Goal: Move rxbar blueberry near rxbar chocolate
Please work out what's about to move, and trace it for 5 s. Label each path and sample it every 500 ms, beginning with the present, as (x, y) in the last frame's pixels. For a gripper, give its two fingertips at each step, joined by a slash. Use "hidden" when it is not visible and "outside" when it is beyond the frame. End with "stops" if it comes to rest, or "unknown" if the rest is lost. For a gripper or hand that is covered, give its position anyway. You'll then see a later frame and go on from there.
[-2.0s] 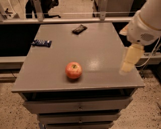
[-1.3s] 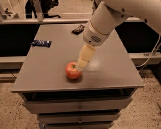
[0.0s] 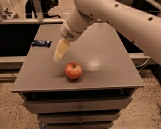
robot gripper: (56, 60)/(64, 33) (49, 57)/(57, 32) (41, 54)/(49, 32) (36, 52)/(45, 33) (36, 51)/(43, 36) (36, 50)/(42, 39) (36, 49)/(40, 41) (36, 48)/(39, 43) stops

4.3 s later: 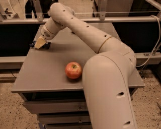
blue rxbar blueberry bar: (40, 45) (40, 45) (39, 44) (38, 43) (40, 40) (43, 36) (45, 35) (61, 34) (72, 33) (80, 30) (89, 28)
robot gripper: (36, 48)/(39, 43) (36, 48)/(39, 43) (35, 47)/(38, 42) (34, 47)/(37, 41) (36, 44)/(39, 38) (39, 40)/(42, 34) (41, 38)/(44, 33) (58, 37)/(60, 32) (68, 35)/(71, 31) (76, 33)/(79, 29) (84, 30)/(87, 26)

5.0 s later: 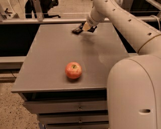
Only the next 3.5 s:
blue rxbar blueberry bar: (89, 28) (89, 30) (89, 32) (90, 34) stops
robot gripper: (84, 30)/(87, 26) (84, 32)/(88, 26) (83, 34)/(89, 25) (82, 36)/(90, 23) (84, 32)/(92, 20) (88, 28)/(97, 16) (94, 26)/(103, 14) (94, 26)/(104, 15)

